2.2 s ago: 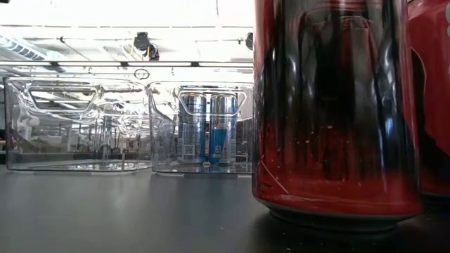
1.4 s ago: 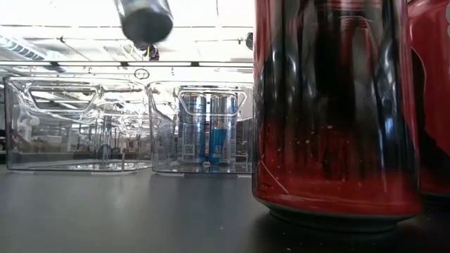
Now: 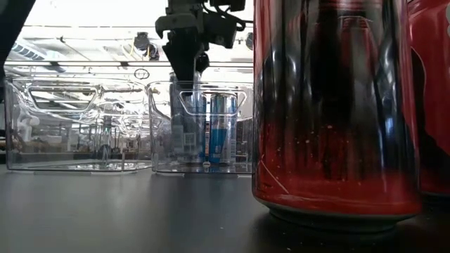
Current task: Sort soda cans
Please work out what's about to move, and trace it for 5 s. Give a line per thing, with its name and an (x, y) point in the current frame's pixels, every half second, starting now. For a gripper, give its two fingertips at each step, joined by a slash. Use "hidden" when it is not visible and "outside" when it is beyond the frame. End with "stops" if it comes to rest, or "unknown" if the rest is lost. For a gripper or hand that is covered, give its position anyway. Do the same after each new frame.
slim blue and silver can: (186, 117) (191, 120) (192, 120) (191, 121) (192, 125) stops
left gripper: (186, 95)/(192, 99) (195, 100)/(199, 103) (197, 100)/(200, 103) (194, 100)/(198, 105) (196, 106)/(199, 111) (196, 107)/(199, 111) (192, 111)/(198, 114) outside outside outside outside

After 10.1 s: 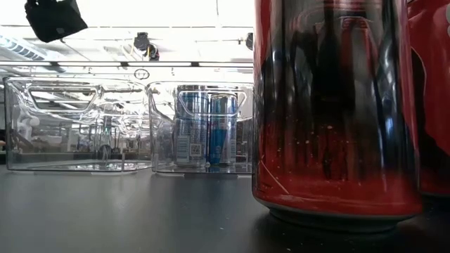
red Coca-Cola can: (435, 97) (435, 97) (435, 97) (435, 96) (435, 96) (430, 60) (420, 20) (316, 8) (213, 7) (212, 28) (210, 48)

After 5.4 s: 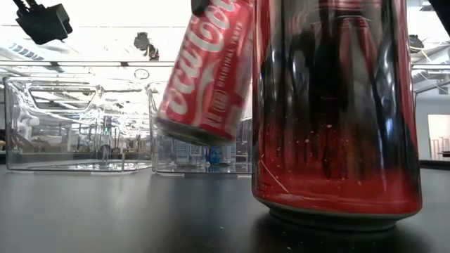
red Coca-Cola can: (209, 65) (194, 84) (184, 95) (182, 95) (180, 94) (179, 93) (179, 93) (188, 95) (202, 98) (216, 101) (216, 101)
right gripper: (198, 15)/(264, 44) (177, 31)/(249, 66) (164, 41)/(240, 80) (162, 39)/(239, 79) (161, 38)/(237, 79) (159, 37)/(236, 79) (159, 37)/(236, 78) (167, 40)/(243, 77) (180, 45)/(254, 76) (193, 50)/(265, 74) (190, 48)/(263, 70)

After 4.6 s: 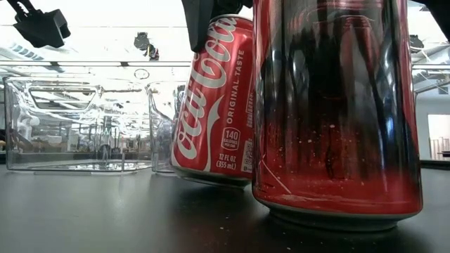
left gripper: outside outside outside outside outside outside outside outside outside (214, 27)/(238, 44) (224, 27)/(240, 45)
right gripper: (196, 51)/(267, 74) (188, 47)/(262, 68) (169, 25)/(266, 46) outside outside outside outside outside outside outside outside

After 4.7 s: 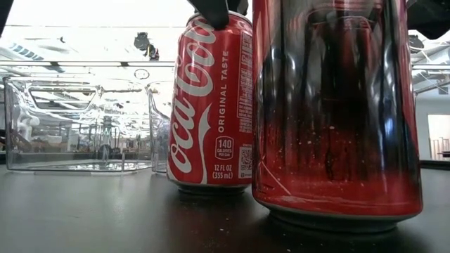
red Coca-Cola can: (214, 103) (215, 102) (221, 101) (216, 102) (212, 103) (209, 104) (209, 104) (193, 91) (133, 39) (117, 18) (119, 49)
left gripper: (221, 28)/(240, 45) (229, 26)/(242, 45) (245, 26)/(247, 46) (238, 32)/(240, 53) (231, 37)/(233, 60) (226, 45)/(228, 67) (228, 47)/(230, 65) (214, 39)/(215, 56) (160, 1)/(163, 21) outside (131, 29)/(117, 37)

